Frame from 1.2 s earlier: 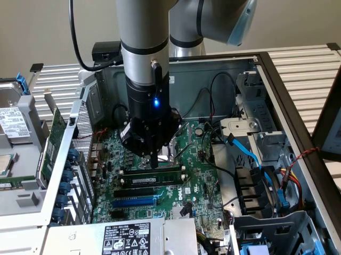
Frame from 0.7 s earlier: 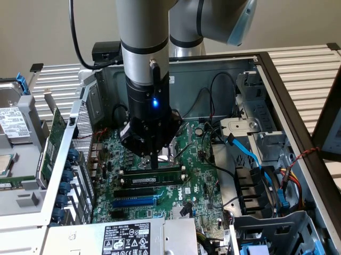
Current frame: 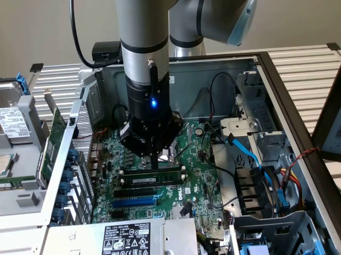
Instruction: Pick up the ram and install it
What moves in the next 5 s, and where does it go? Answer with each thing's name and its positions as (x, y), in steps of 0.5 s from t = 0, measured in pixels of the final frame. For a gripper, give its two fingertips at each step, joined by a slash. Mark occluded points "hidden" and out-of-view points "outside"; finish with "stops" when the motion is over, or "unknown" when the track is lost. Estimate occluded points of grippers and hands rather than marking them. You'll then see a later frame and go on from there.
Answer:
black robot gripper: (155, 169)/(154, 167) (155, 170)/(154, 167) (155, 170)/(155, 167) (157, 171)/(157, 168) (163, 173)/(163, 170) (168, 172)/(168, 170) (171, 172)/(171, 170) (173, 173)/(172, 171) stops

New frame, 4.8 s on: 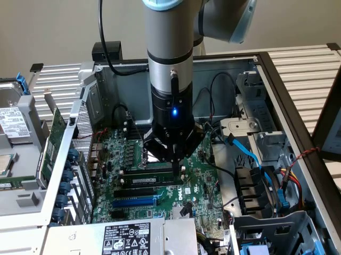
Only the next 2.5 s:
black robot gripper: (176, 176)/(175, 173) (175, 169)/(174, 166) (173, 162)/(173, 160) (171, 156)/(170, 153) stops

